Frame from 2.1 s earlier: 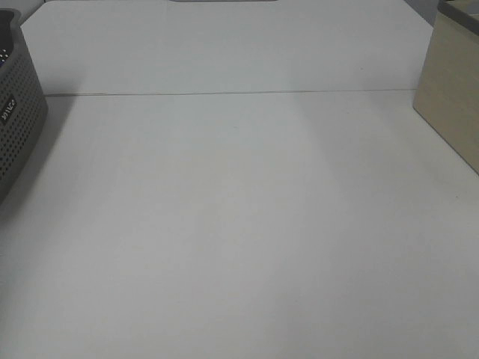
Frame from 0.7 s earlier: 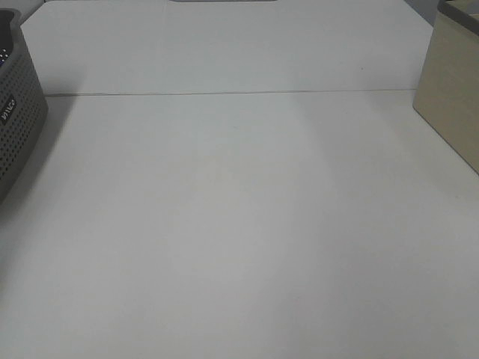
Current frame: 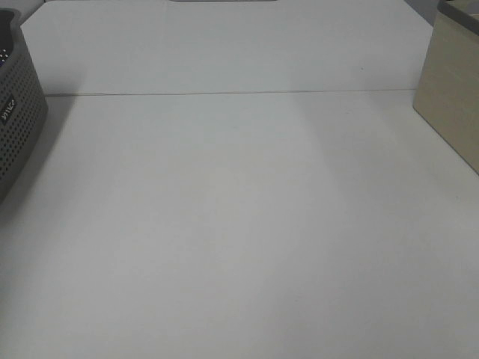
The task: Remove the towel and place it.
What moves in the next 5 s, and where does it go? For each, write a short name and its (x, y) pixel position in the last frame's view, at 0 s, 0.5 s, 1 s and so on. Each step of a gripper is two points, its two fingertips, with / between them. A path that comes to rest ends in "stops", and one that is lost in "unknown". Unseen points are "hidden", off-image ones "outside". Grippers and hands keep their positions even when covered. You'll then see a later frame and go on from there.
blue towel: (1, 61) (1, 61) (34, 64) (64, 71) (74, 80) (85, 83) (91, 84) (91, 85) (102, 78) (123, 64) (115, 47)
right gripper: outside outside outside outside (322, 107)/(344, 69) (255, 121)/(272, 84) (172, 134)/(189, 98) (147, 129)/(156, 110) (173, 110)/(176, 105) (217, 86)/(219, 80) outside

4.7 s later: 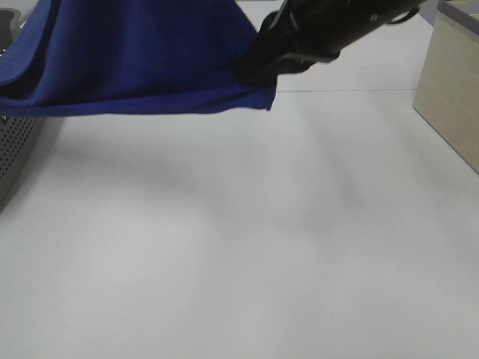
blue towel: (133, 57) (112, 42) (252, 83) (242, 85) (238, 75) (234, 65) (212, 62) (207, 58) (210, 57) (213, 57) (216, 58)

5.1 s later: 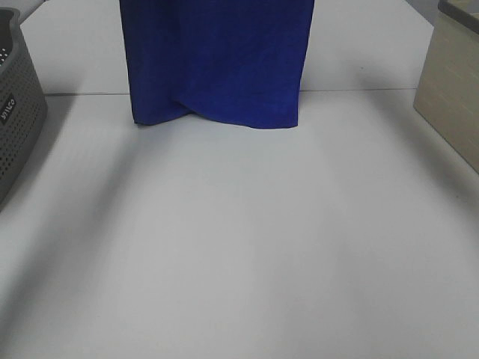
blue towel: (216, 58) (216, 56) (228, 60) (221, 67) (219, 70) (223, 92) (231, 96) (228, 96) (228, 97) (226, 94) (223, 87)
right gripper: outside outside outside outside outside (389, 49)/(388, 40) (416, 51)/(415, 40) (433, 35)/(431, 25) (436, 34)/(434, 25) (438, 25)/(436, 16) outside

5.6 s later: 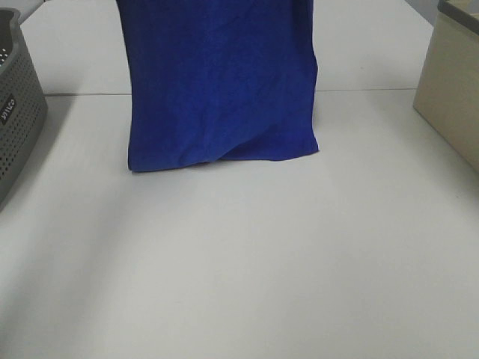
blue towel: (220, 79) (227, 52) (222, 49) (224, 53) (227, 60) (224, 68) (226, 91) (226, 159) (230, 224) (236, 251) (234, 247)
right gripper: outside outside outside outside outside outside (430, 42)/(427, 33) (436, 119)/(433, 110) (434, 246)/(431, 237) (424, 329)/(421, 322) outside

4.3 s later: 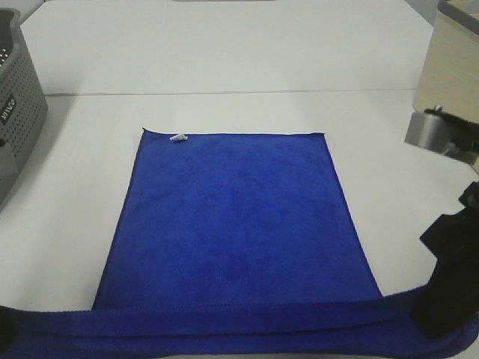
left gripper: (13, 338)/(13, 329) outside outside outside outside outside outside (100, 295)/(135, 304) (99, 216)/(134, 222) (90, 152)/(125, 151) (92, 148)/(124, 142)
right gripper: (424, 329)/(421, 322) outside outside outside outside outside outside (361, 295)/(405, 302) (364, 165)/(407, 180) (359, 102)/(401, 119) (338, 116)/(378, 133)

